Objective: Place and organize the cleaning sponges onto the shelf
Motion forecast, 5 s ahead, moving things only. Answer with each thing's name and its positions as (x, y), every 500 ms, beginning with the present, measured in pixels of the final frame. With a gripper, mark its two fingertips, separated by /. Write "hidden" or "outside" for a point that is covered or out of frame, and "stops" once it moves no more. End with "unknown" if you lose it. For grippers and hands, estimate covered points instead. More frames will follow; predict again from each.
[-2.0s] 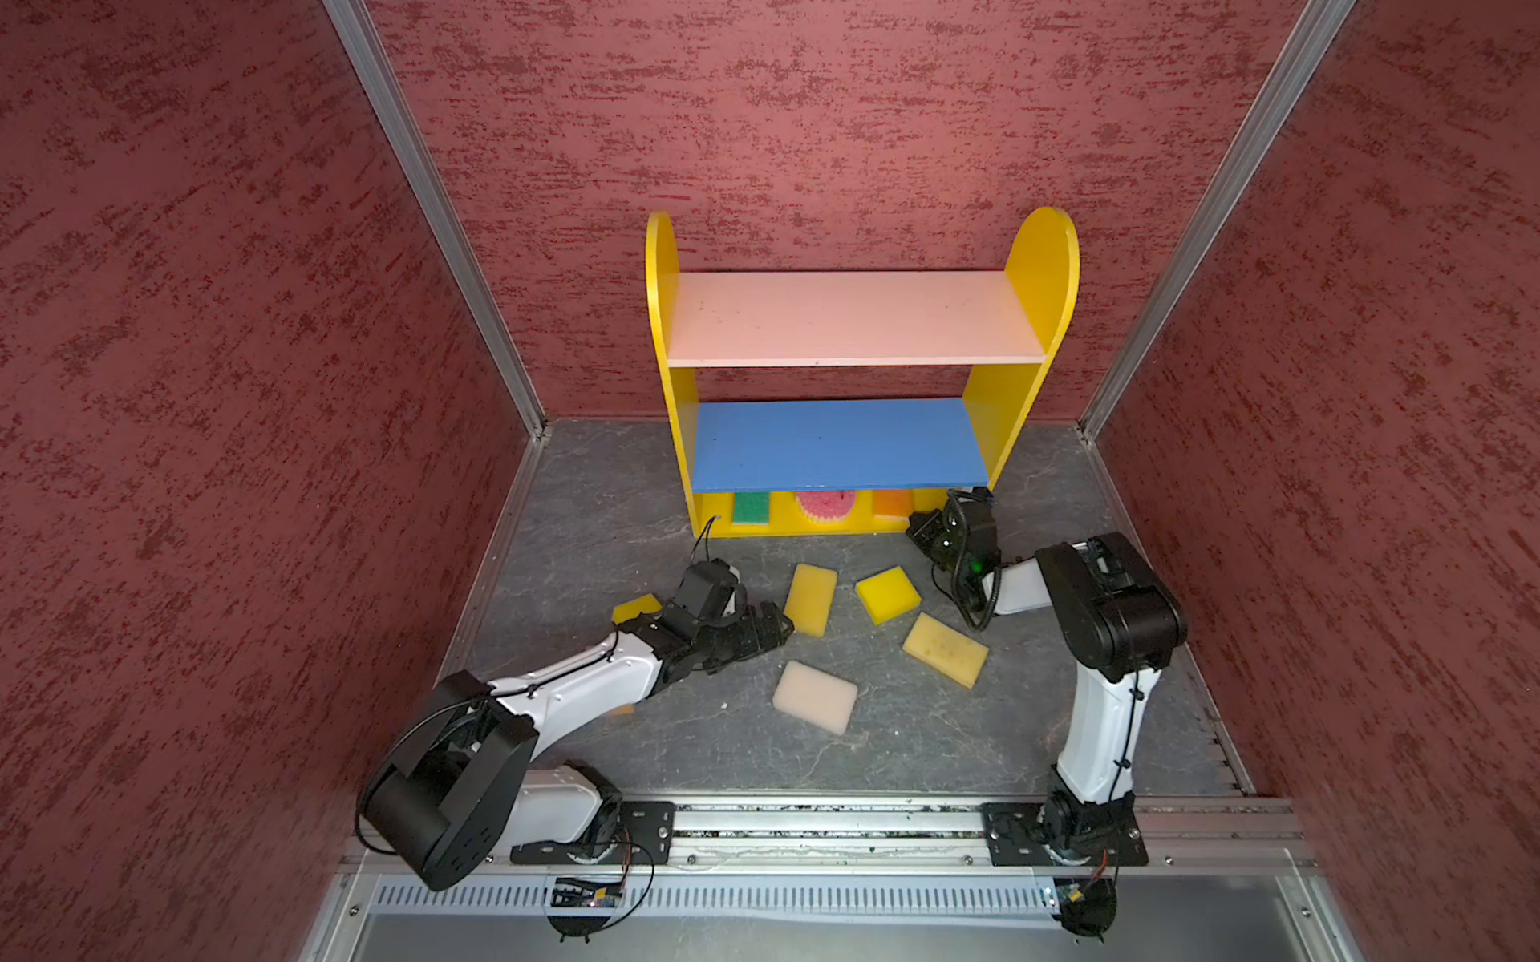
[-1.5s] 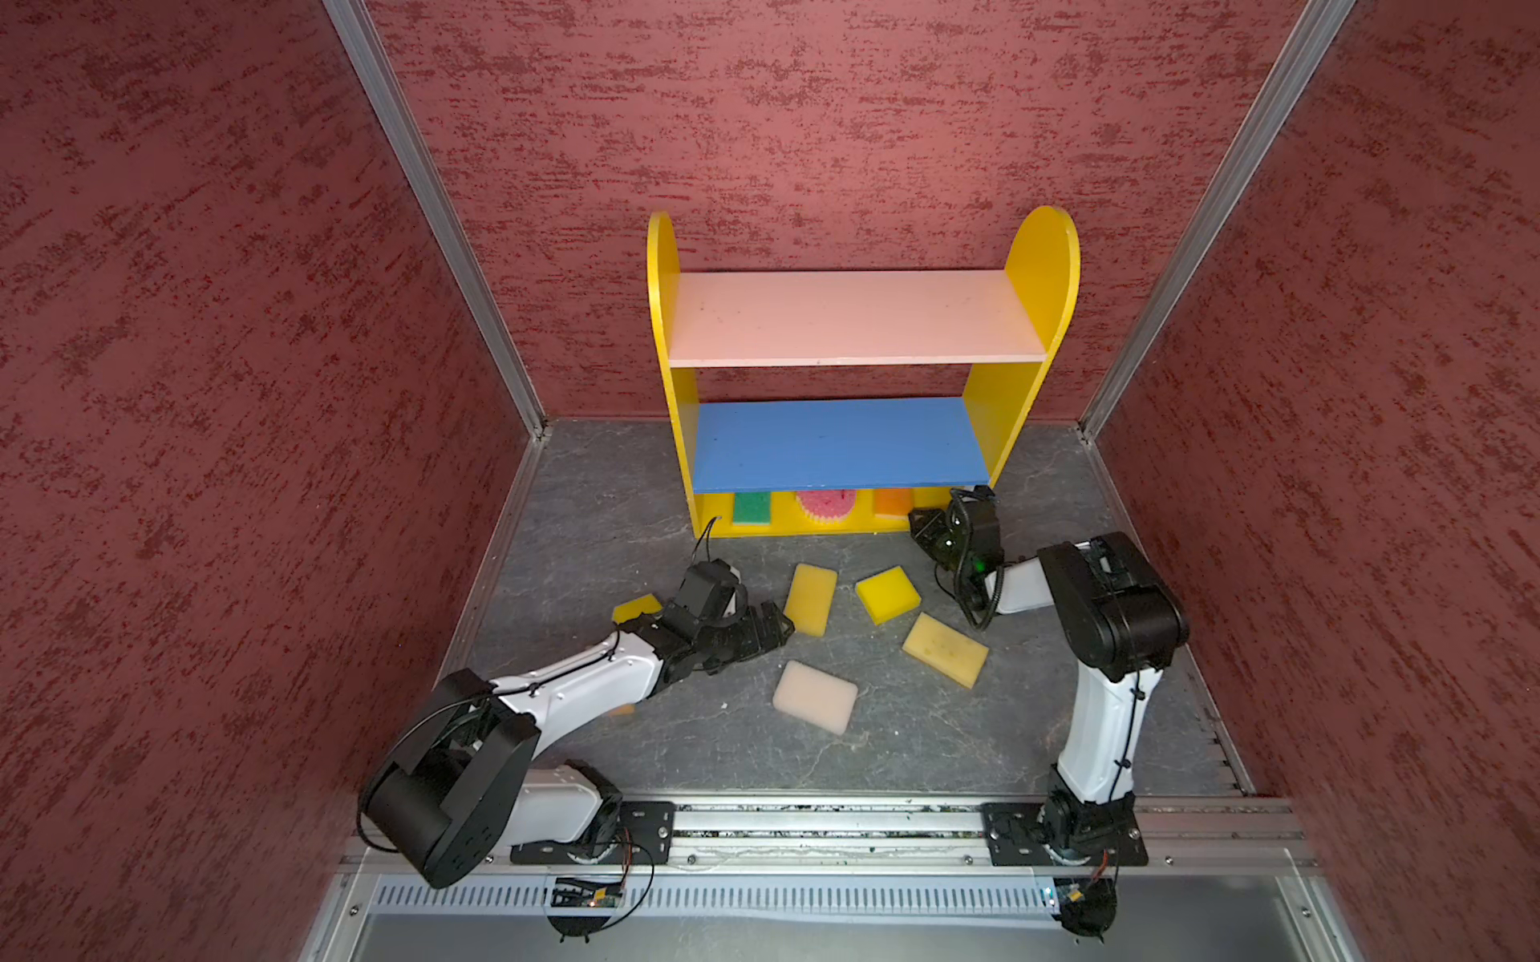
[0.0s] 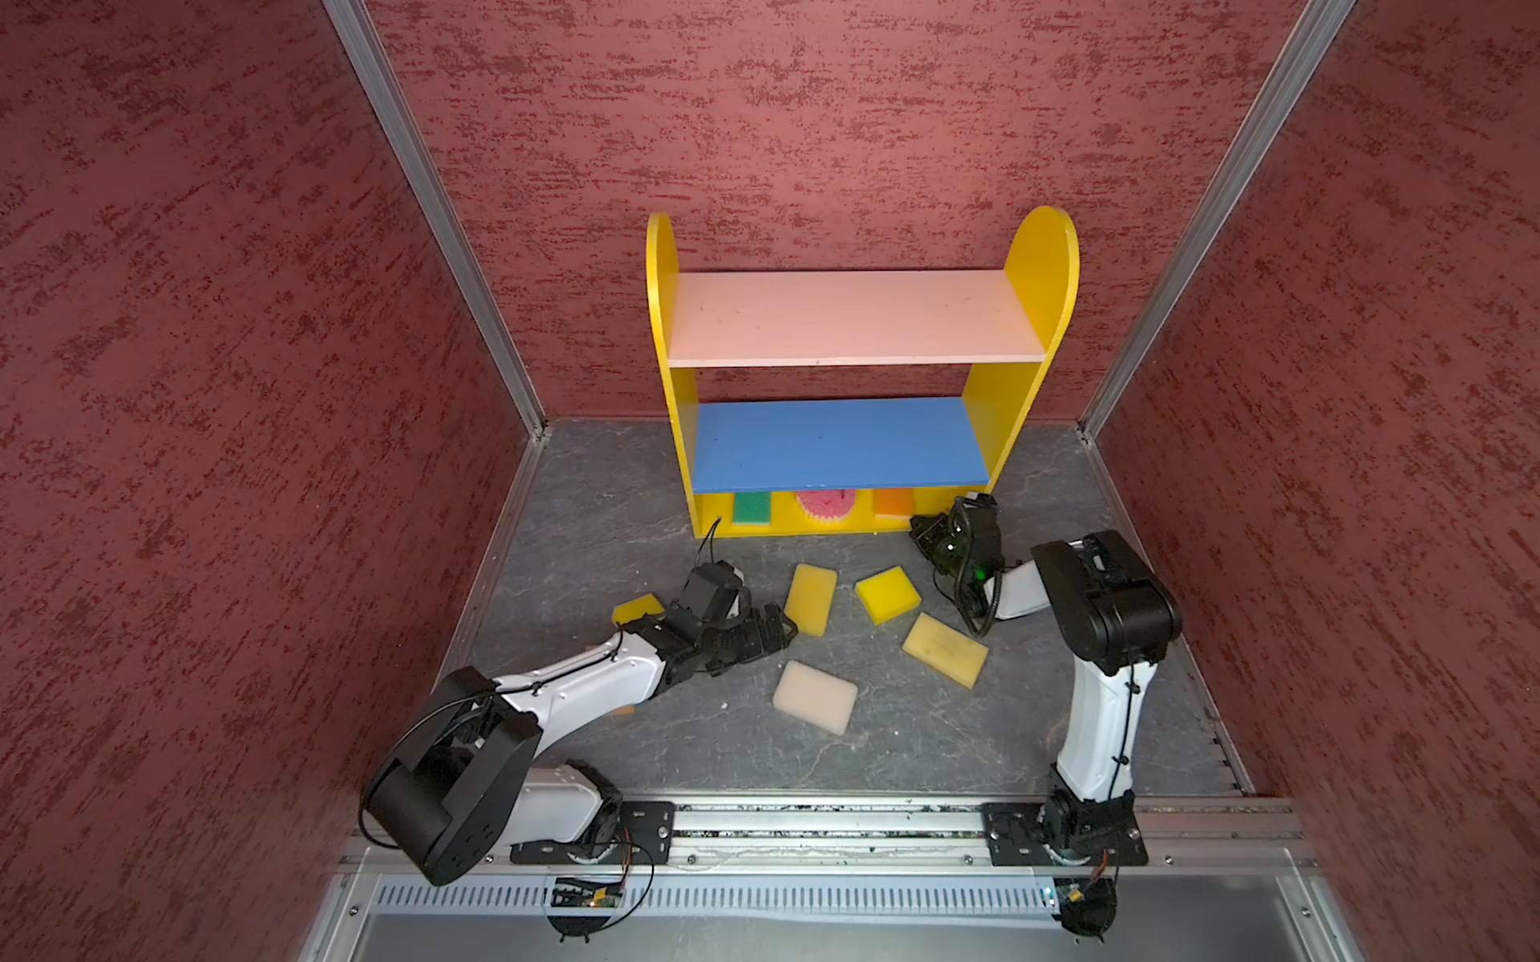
golden rectangular sponge: (811, 599) (811, 599) (811, 599) (811, 599) (811, 599) (811, 599) (813, 597) (816, 595) (808, 575) (784, 529) (771, 519)
robot's left gripper: (750, 649)/(797, 631) (750, 650)/(797, 631) (750, 650)/(797, 631) (750, 650)/(796, 632) (732, 625)/(780, 609) (747, 624)/(798, 612) (770, 619)/(815, 610) (802, 614)/(812, 611) (800, 582)/(802, 582) (769, 551)/(770, 551) (757, 559)/(758, 559)
robot's right gripper: (915, 518)/(915, 518) (913, 519)/(913, 519) (913, 518)/(913, 518) (916, 521)/(916, 521) (941, 524)/(955, 533) (958, 599)/(979, 612) (951, 606)/(973, 619) (948, 616)/(971, 628) (945, 627)/(969, 639) (937, 629)/(956, 638) (932, 607)/(948, 610)

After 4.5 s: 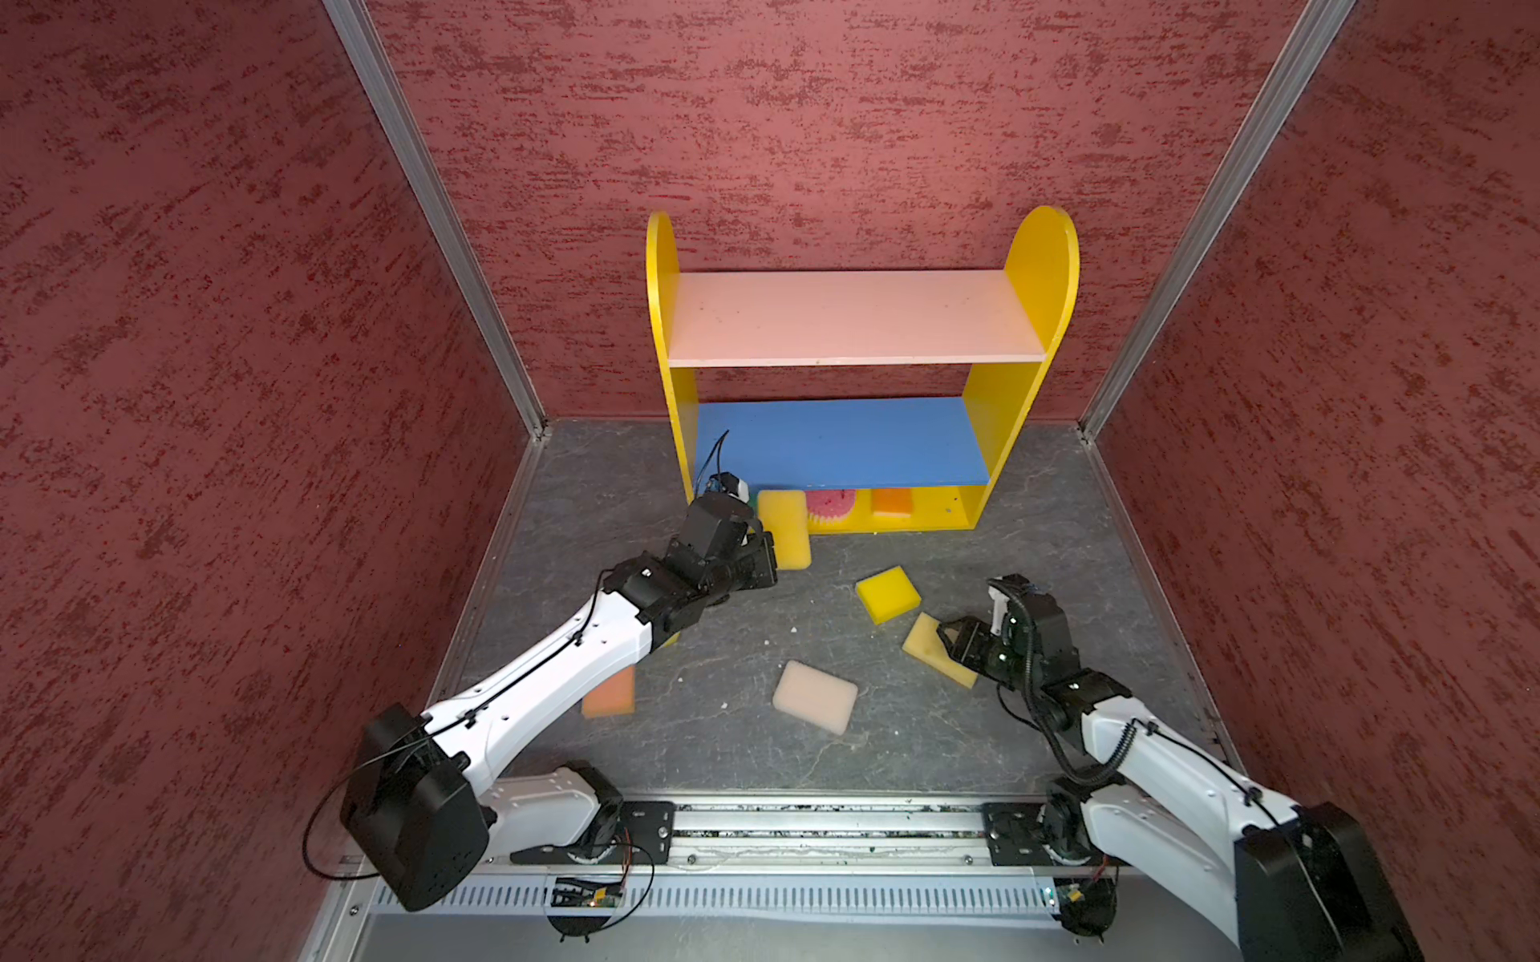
golden rectangular sponge: (784, 529) (771, 519) (766, 469) (765, 454) (756, 445) stops
robot's left gripper: (769, 551)/(770, 551) (757, 559)/(758, 559) (752, 493)/(753, 493) (755, 450)/(756, 450) (742, 459)/(743, 459) (729, 463)/(743, 461) (730, 466)/(753, 464) (725, 526)/(731, 524) (750, 504)/(750, 504) (751, 486)/(751, 486) (747, 479)/(748, 479)
robot's right gripper: (937, 629)/(956, 638) (932, 607)/(948, 610) (931, 610)/(946, 615) (926, 613)/(942, 619) (923, 614)/(939, 619) (922, 613)/(939, 619) (892, 561)/(910, 563) (810, 515)/(829, 513) (801, 484)/(801, 484) (804, 477)/(804, 477) (784, 471)/(791, 471)

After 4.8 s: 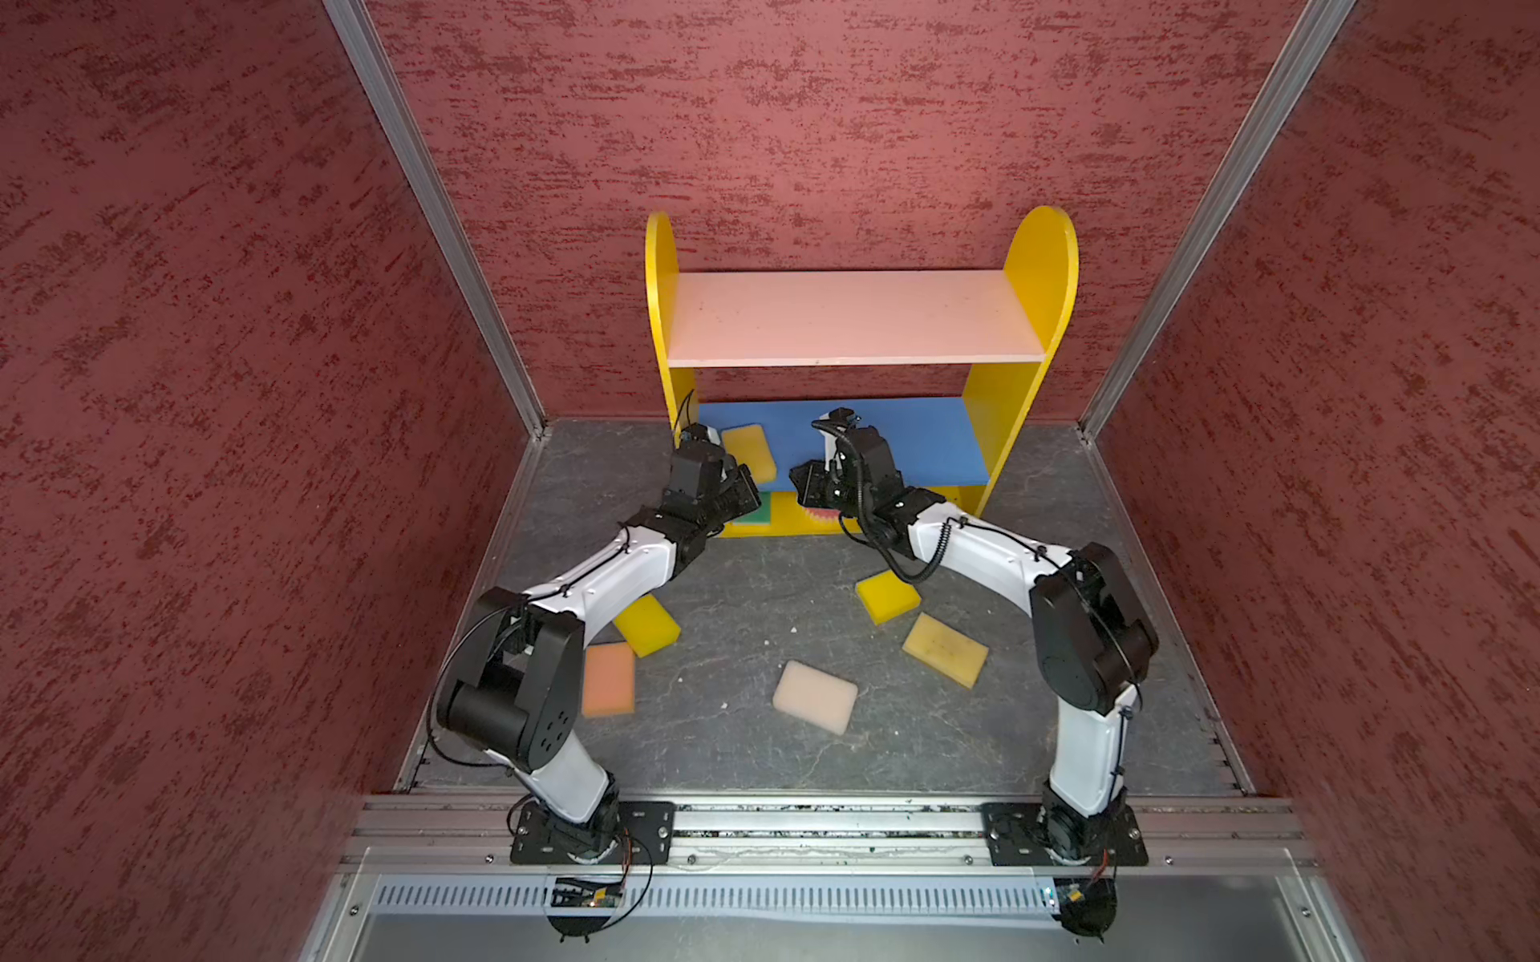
robot's left gripper: (749, 480)/(750, 480) (745, 479)/(746, 479) (741, 478)/(742, 478) (736, 480)/(737, 479) (731, 480)/(732, 480) (670, 438)/(671, 437) (661, 459)/(668, 455) (584, 580)/(626, 547) (599, 662)/(632, 623) (615, 638)/(630, 619) (625, 625)/(626, 624)
robot's right gripper: (791, 472)/(797, 472) (778, 467)/(786, 467) (781, 464)/(781, 464) (777, 464)/(777, 464) (771, 468)/(771, 468) (767, 470)/(767, 470) (767, 473)/(767, 473) (800, 508)/(805, 508) (822, 571)/(843, 569) (831, 579)/(852, 578) (831, 579)/(852, 579)

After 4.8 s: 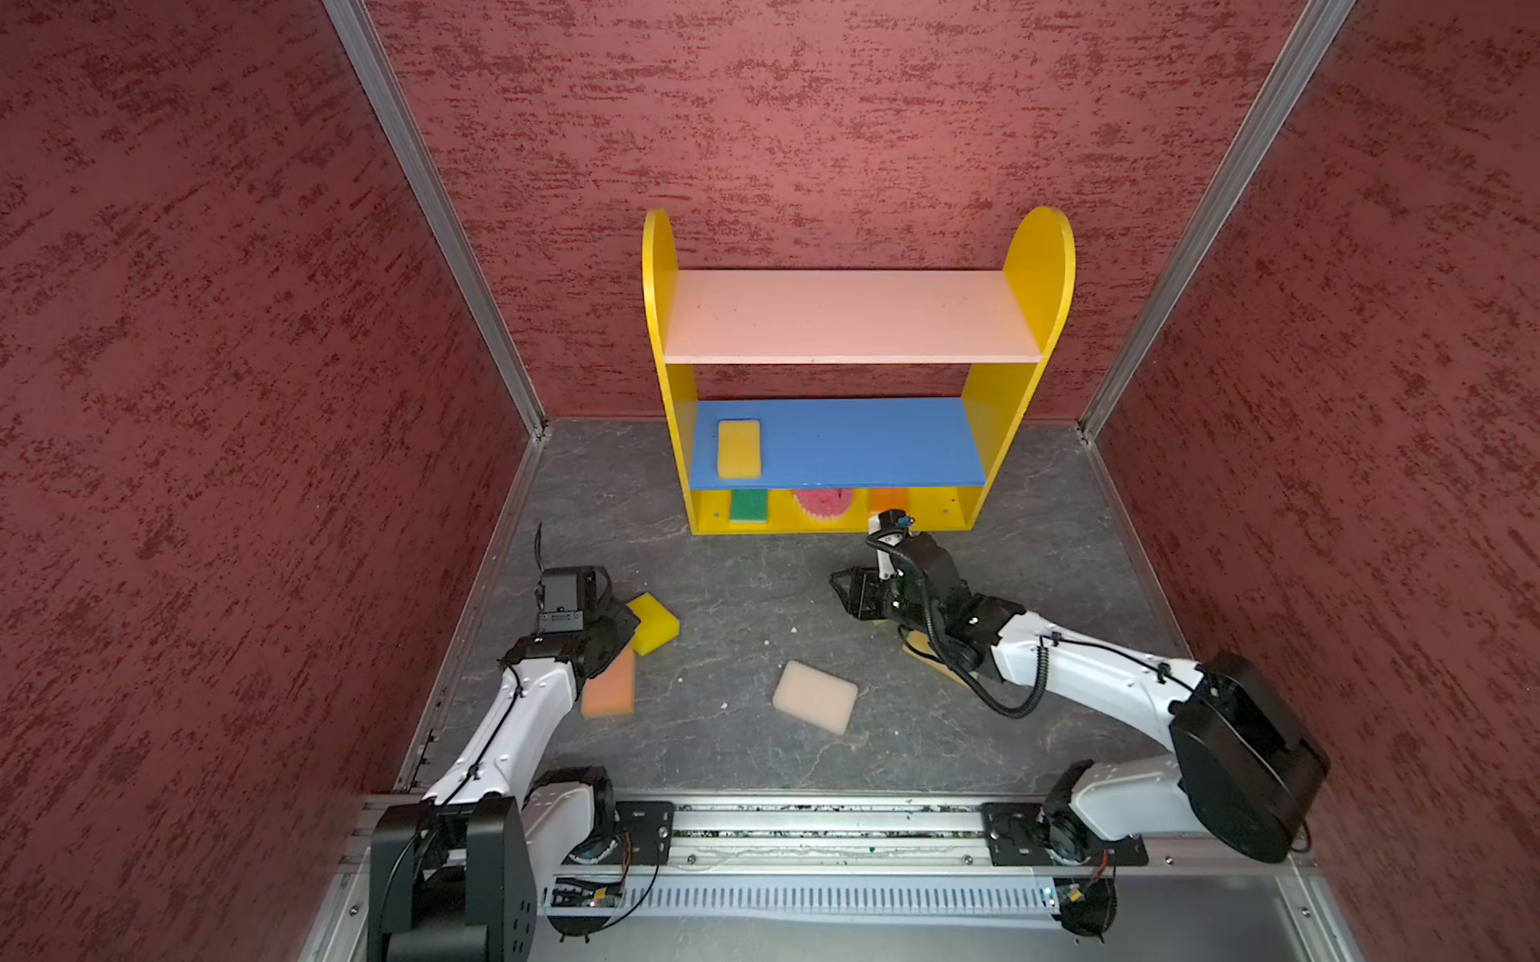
salmon-orange rectangular sponge: (609, 681) (614, 676) (614, 676) (614, 676) (614, 676) (614, 676) (614, 676) (653, 652) (701, 623) (750, 594) (753, 595)
bright yellow square sponge: (645, 625) (652, 620) (652, 620) (652, 620) (654, 616) (676, 611) (676, 611) (683, 608) (691, 605) stops
robot's left gripper: (622, 627)/(625, 623) (642, 598)/(642, 598) (649, 581)/(679, 561) (623, 636)/(653, 613) (643, 623)/(644, 623) (624, 626)/(655, 605) (613, 674)/(658, 654) (654, 671)/(657, 670) (717, 600)/(718, 600) (762, 590)/(763, 590) (754, 590)/(785, 579)
robot's right gripper: (831, 579)/(852, 579) (826, 580)/(847, 581) (780, 583)/(806, 582) (778, 591)/(805, 590) (778, 594)/(805, 593) (778, 596)/(805, 596) (783, 604)/(809, 605) (784, 605)/(810, 605) (787, 597)/(813, 597) stops

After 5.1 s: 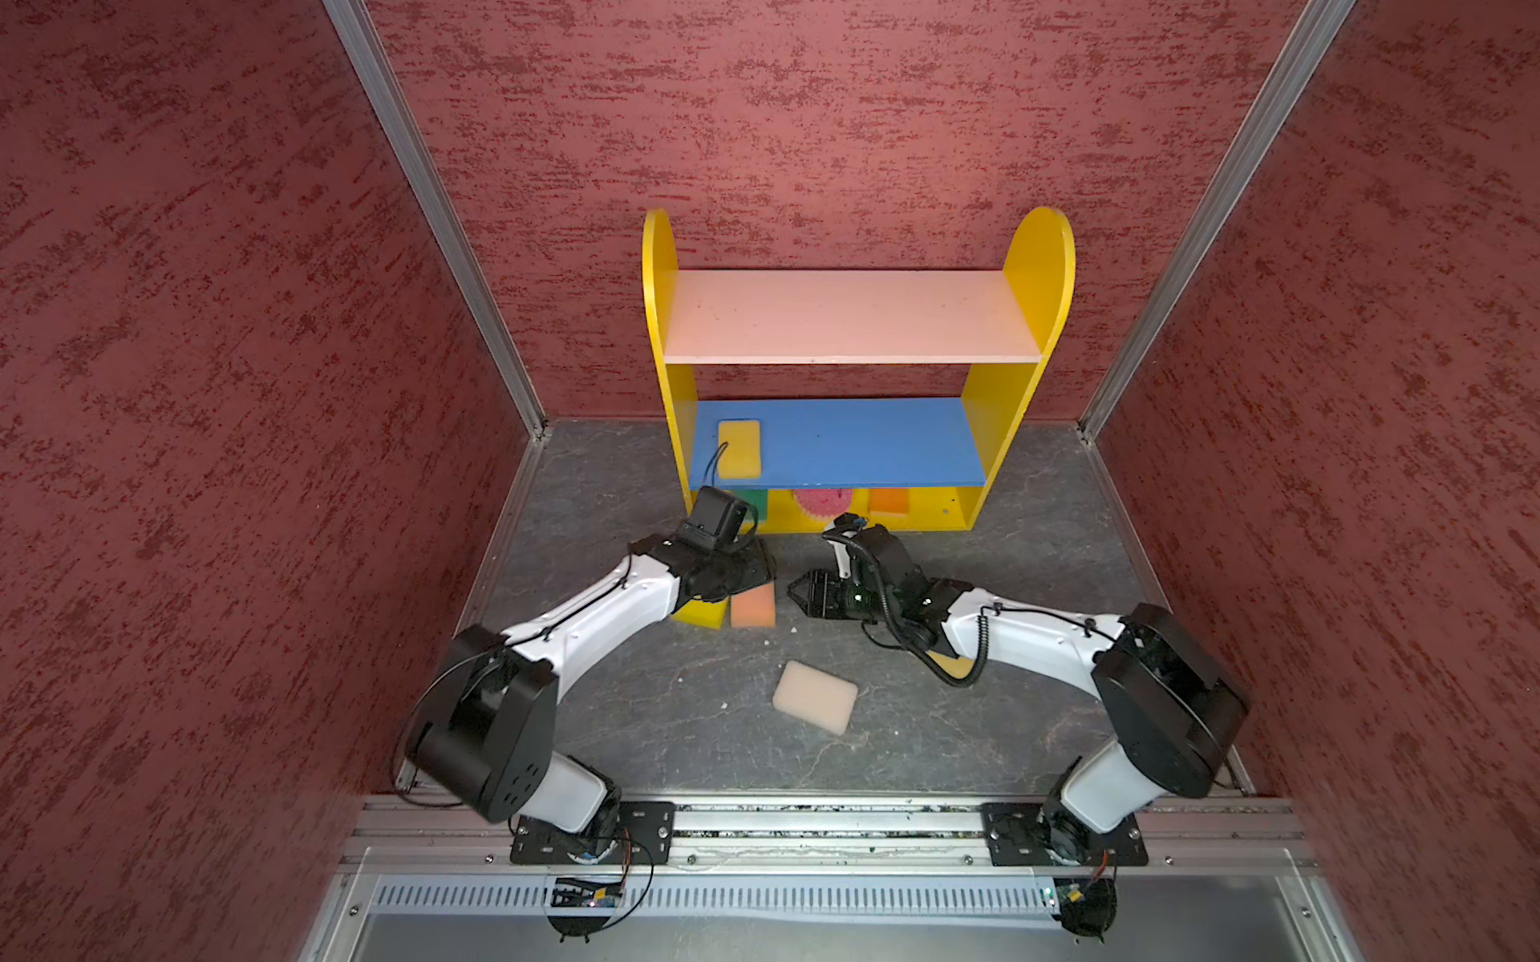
golden rectangular sponge: (739, 447) (739, 447) (739, 447) (739, 447) (780, 397) stops
salmon-orange rectangular sponge: (753, 596) (753, 596) (756, 589) (758, 546) (821, 455) (846, 449) (871, 443) stops
robot's left gripper: (740, 577)/(774, 564) (662, 614)/(695, 591) (656, 631)/(686, 606) (663, 640)/(692, 615) (651, 635)/(682, 613) (644, 639)/(677, 616) (650, 639)/(685, 619) (667, 615)/(706, 600) (679, 574)/(722, 561) (629, 589)/(675, 571) (610, 609)/(655, 587)
robot's right gripper: (788, 591)/(814, 592) (754, 591)/(780, 592) (766, 595)/(769, 595) (770, 549)/(770, 549) (829, 462)/(829, 462) (844, 462)/(844, 462) (891, 449)/(891, 449) (885, 449)/(906, 450) (853, 444)/(889, 439) (775, 455)/(817, 443) (744, 404)/(793, 391)

